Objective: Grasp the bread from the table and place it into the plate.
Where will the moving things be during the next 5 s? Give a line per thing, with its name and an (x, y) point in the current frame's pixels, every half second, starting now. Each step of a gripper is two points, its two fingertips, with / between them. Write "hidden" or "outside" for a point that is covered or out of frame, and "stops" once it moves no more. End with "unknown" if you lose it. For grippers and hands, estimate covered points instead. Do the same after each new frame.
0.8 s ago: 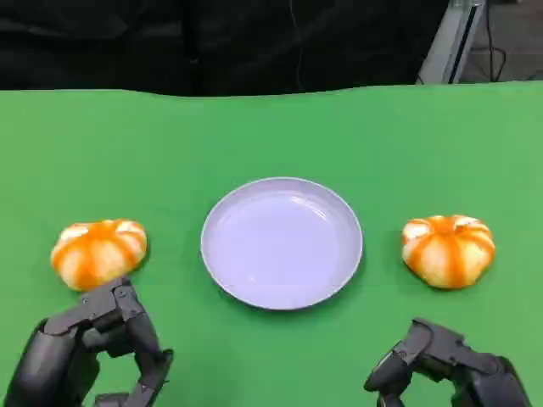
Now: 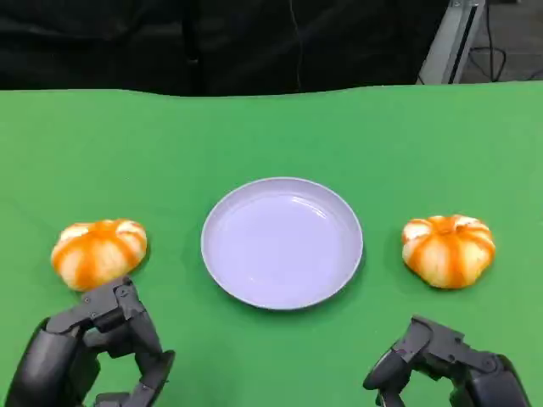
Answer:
orange-striped bread roll: (99, 254) (99, 254) (99, 254) (108, 242) (120, 226) (131, 211) (197, 202) (276, 194) (284, 248) (281, 254) (281, 254)
left gripper: (171, 353)/(157, 367) (152, 322)/(147, 293) (133, 290)/(138, 218) (134, 270)/(141, 199) (141, 252)/(147, 193) (148, 234)/(153, 188) (209, 226)/(219, 181) (284, 220)/(299, 174) (297, 263)/(312, 188) (276, 237)/(305, 162) (224, 273)/(255, 229)

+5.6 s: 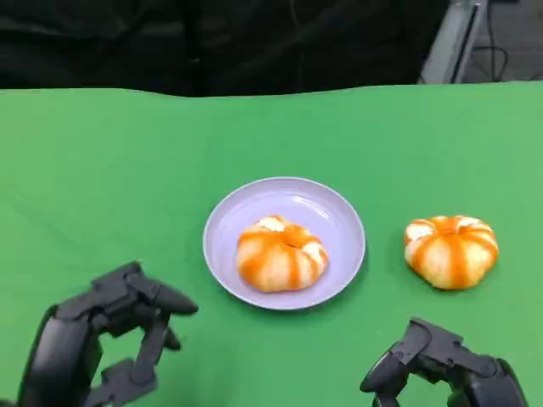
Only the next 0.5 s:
left gripper: (163, 315)/(196, 309) (173, 330)/(172, 344)

